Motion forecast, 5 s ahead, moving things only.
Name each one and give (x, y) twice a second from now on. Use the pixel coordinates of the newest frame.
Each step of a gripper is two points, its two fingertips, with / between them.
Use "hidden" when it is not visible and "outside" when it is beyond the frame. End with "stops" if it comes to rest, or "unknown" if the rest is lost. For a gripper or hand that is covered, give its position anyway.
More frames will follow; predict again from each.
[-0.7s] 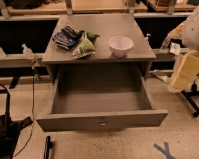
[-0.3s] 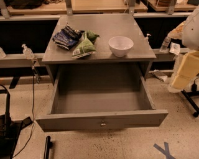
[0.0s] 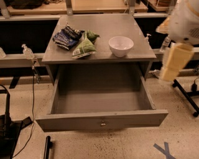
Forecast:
robot gripper with yellow fingers: (165, 82)/(157, 30) (128, 66)/(121, 22) (105, 56)/(99, 17) (94, 52)/(89, 16) (93, 52)/(88, 17) (88, 45)/(86, 17) (79, 39)/(79, 16) (69, 36)/(71, 16) (64, 38)/(68, 20) (61, 40)/(67, 23) (61, 40)/(67, 26)

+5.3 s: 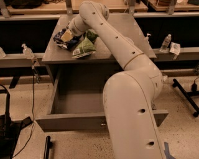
blue chip bag: (67, 38) (67, 35) (63, 31) (58, 34) (59, 51) (69, 74) (73, 87) (73, 88) (78, 88) (82, 90) (85, 94)
robot gripper with yellow fingers: (63, 40)/(67, 28) (65, 35)/(69, 26) (62, 31)/(67, 21) (58, 35)/(63, 23) (60, 52)/(62, 38) (70, 77)/(71, 63) (74, 90)/(75, 76) (73, 91)/(74, 77) (78, 90)/(80, 78) (82, 91)/(85, 79) (85, 96)/(89, 75)

